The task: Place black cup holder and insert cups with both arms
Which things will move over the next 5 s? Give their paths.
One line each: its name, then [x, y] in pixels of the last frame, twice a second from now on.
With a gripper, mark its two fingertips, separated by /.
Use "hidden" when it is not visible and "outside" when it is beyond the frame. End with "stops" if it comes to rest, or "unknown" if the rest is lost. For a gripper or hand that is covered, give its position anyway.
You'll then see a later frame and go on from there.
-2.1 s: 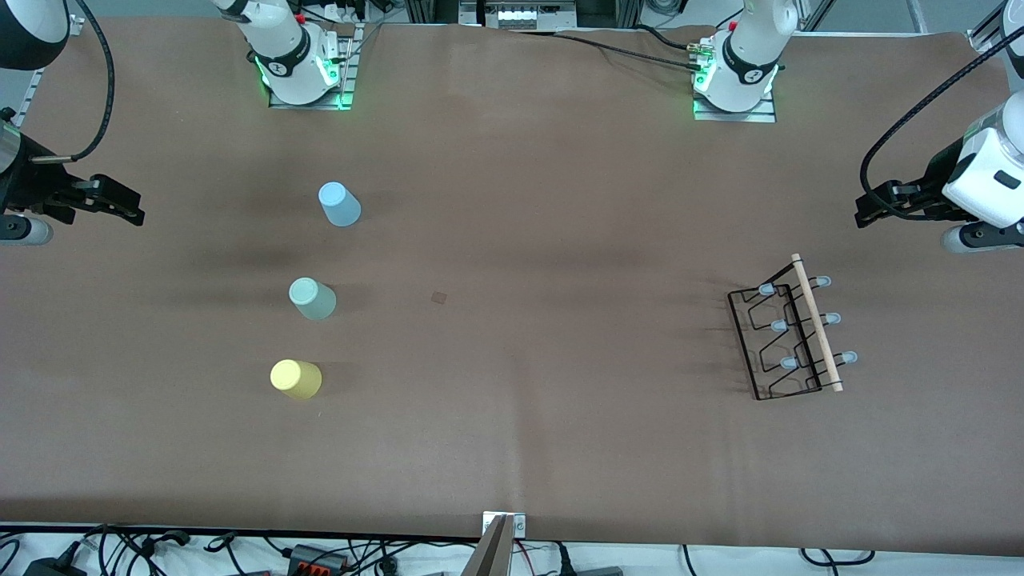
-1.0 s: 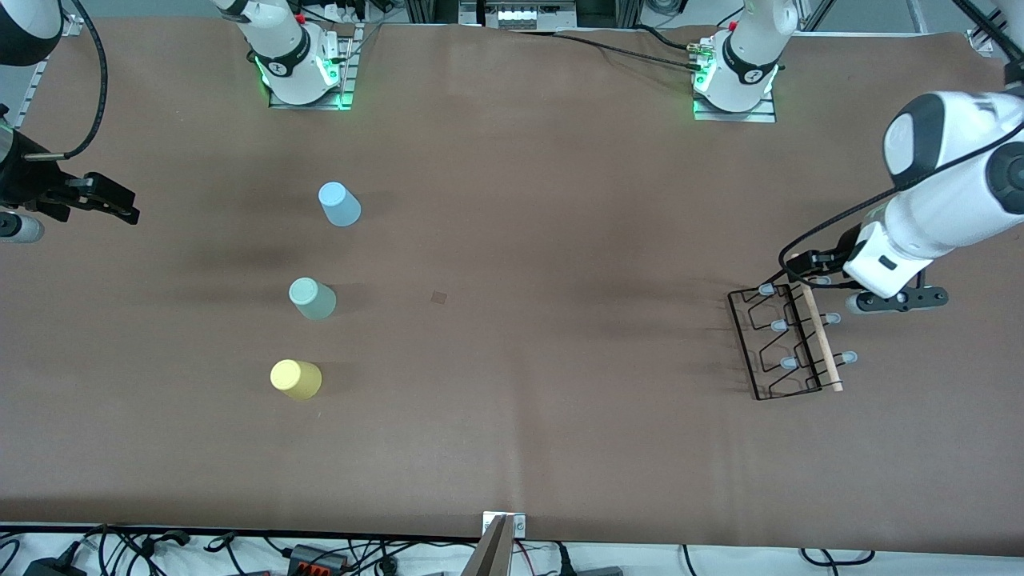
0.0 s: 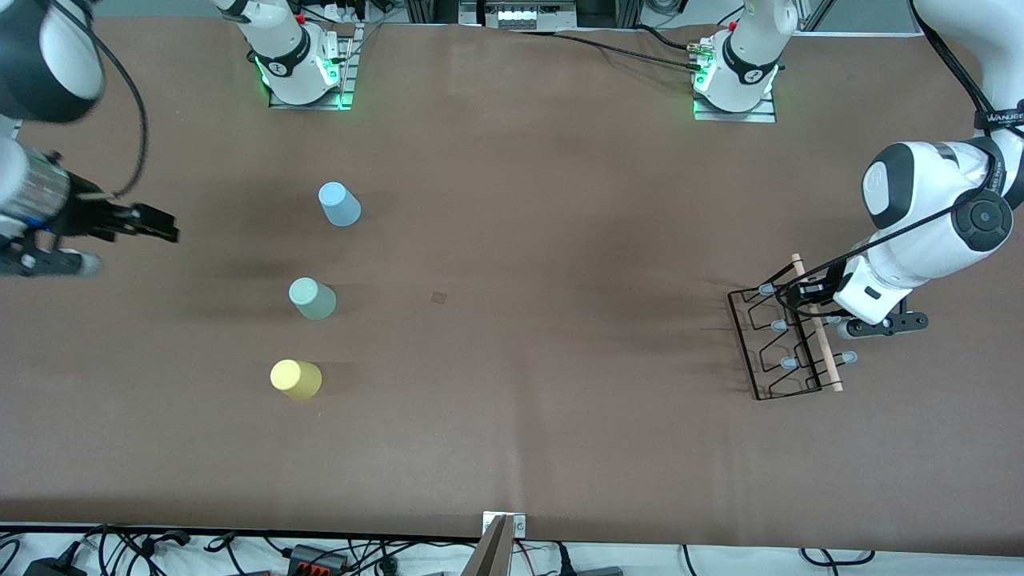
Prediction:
black wire cup holder with wooden handle: [790, 331] [792, 331] [785, 331] [687, 327] [589, 322] [504, 316] [491, 306] stops
pale green cup: [312, 298] [312, 298] [312, 298] [312, 298] [312, 298] [312, 298] [309, 299] [298, 304] [364, 281] [436, 251] [447, 253]
robot's left gripper: [790, 305]/[821, 301] [807, 307]/[815, 307] [797, 306]/[805, 306] [695, 283]/[703, 284] [582, 280]/[590, 281] [509, 283]/[517, 284] [484, 275]/[492, 276] [483, 280]/[497, 282] [562, 301]/[612, 299] [774, 293]/[830, 271] [878, 251]/[942, 235]
robot's right gripper: [118, 237]/[175, 238] [228, 287]/[277, 283] [263, 293]/[308, 294] [270, 288]/[313, 292] [275, 290]/[316, 296] [279, 290]/[320, 296] [288, 291]/[320, 296] [271, 298]/[303, 301] [346, 272]/[379, 274] [417, 235]/[450, 242] [433, 237]/[464, 244]

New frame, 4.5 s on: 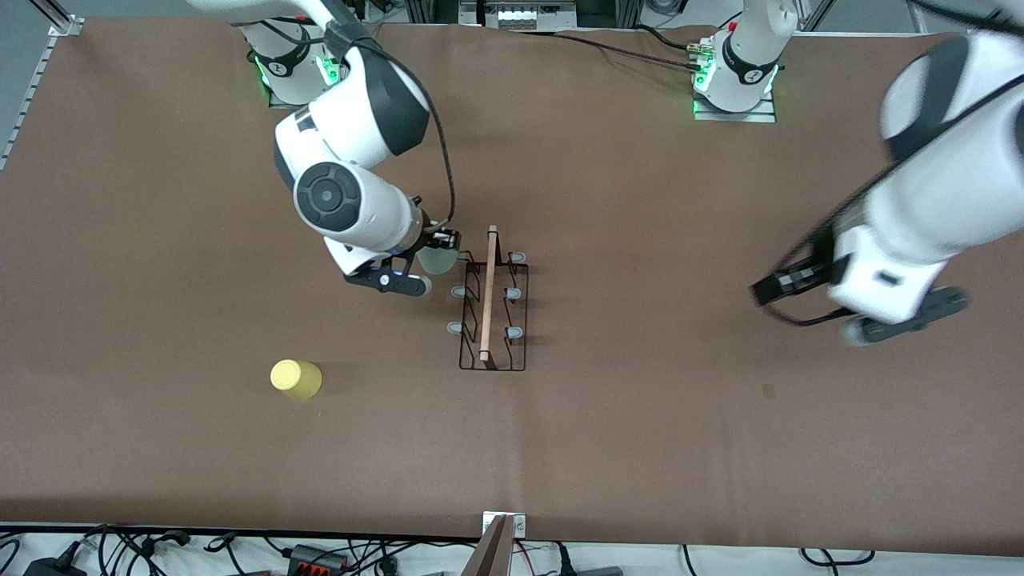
pale green cup: [435, 251] [446, 253] [458, 254] [464, 263] stops
yellow cup: [296, 379] [296, 379] [296, 379] [296, 379] [296, 379] [296, 379] [296, 379] [297, 379] [310, 382] [324, 384] [390, 355]
robot's left gripper: [758, 298]/[814, 278] [879, 251]/[943, 234] [896, 256]/[958, 238] [884, 255]/[948, 242] [885, 249]/[948, 236] [867, 230]/[931, 219] [859, 206]/[924, 197] [848, 186]/[915, 183] [858, 184]/[926, 182] [861, 188]/[929, 186] [871, 194]/[939, 190]
robot's right gripper: [414, 237]/[447, 243] [431, 237]/[463, 244] [444, 238]/[475, 246] [435, 240]/[478, 254] [345, 293]/[388, 316] [269, 364]/[317, 368] [265, 369]/[311, 366] [264, 373]/[308, 370] [270, 377]/[300, 374] [296, 379]/[330, 373] [369, 344]/[402, 341]

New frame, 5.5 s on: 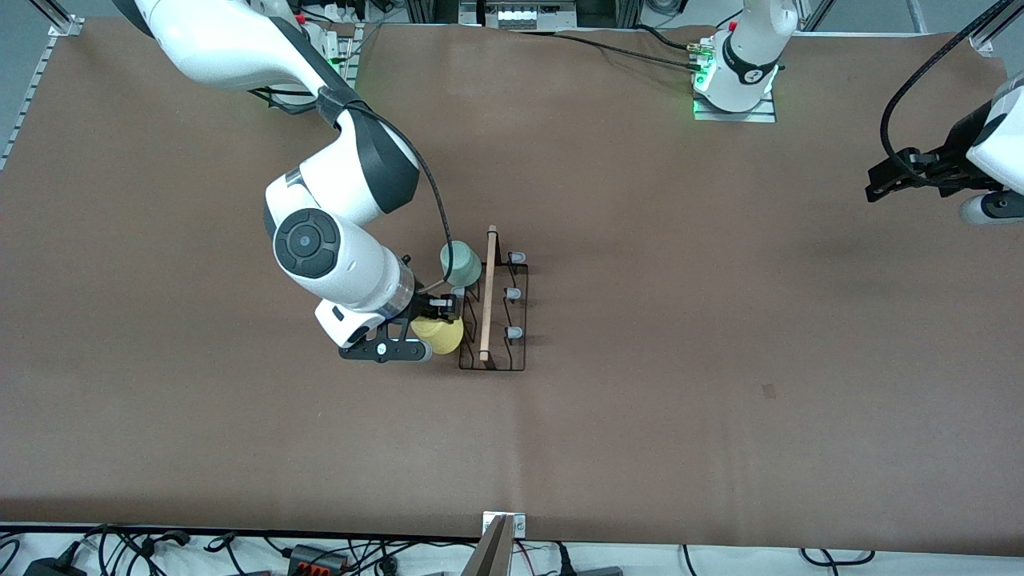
yellow cup: [437, 331] [444, 334] [452, 336] [457, 335] stops
robot's right gripper: [414, 318]/[448, 318] [422, 319]/[455, 320] [432, 323]/[464, 322] [424, 326]/[470, 326] [374, 333]/[424, 335] [253, 334]/[308, 338] [157, 322]/[218, 324] [52, 275]/[119, 277] [67, 249]/[131, 250] [83, 217]/[145, 217] [80, 216]/[143, 216]

